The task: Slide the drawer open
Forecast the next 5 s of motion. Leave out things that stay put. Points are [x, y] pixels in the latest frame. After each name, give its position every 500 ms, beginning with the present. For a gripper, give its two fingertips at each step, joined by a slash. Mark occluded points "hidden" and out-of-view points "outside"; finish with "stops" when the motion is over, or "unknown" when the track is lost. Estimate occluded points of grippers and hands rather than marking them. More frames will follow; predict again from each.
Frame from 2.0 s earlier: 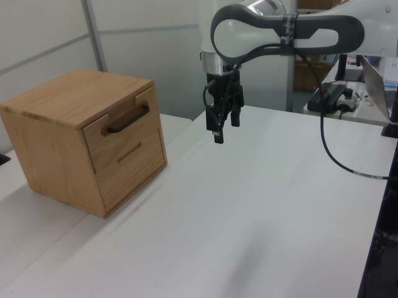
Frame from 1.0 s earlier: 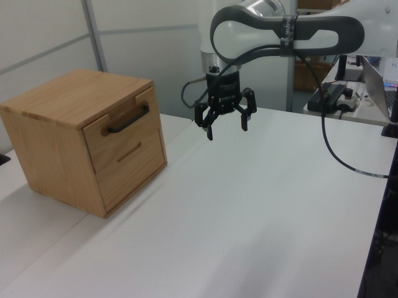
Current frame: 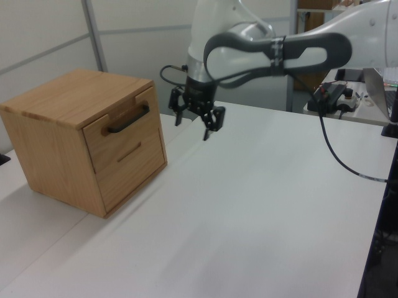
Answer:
wooden drawer with black handle: [95, 122] [95, 122] [95, 122] [95, 122] [95, 122] [99, 122] [110, 126] [120, 128] [128, 131] [139, 134] [150, 137]
gripper: [202, 139]/[177, 125] [164, 141]/[144, 120] [145, 131]/[129, 107] [137, 131]/[126, 112] [132, 124]/[129, 119] [136, 125]/[133, 120] [152, 129]/[148, 125] [160, 133]/[156, 129] [171, 137]/[167, 133] [187, 139]/[182, 136] [201, 139]/[196, 136]

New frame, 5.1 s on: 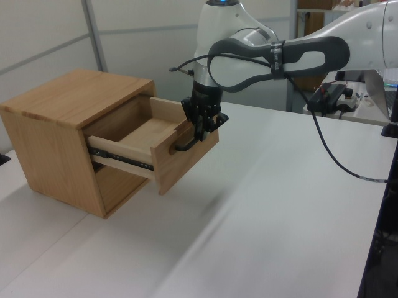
gripper: [203, 140]/[198, 137] [208, 137]/[205, 135] [223, 132]/[206, 126] [246, 131]/[212, 131] [247, 130]/[216, 140] [242, 127]/[220, 143] [240, 127]/[223, 145] [241, 128]/[223, 146] [240, 138]/[223, 156] [239, 137]/[222, 155] [236, 132]/[218, 147]

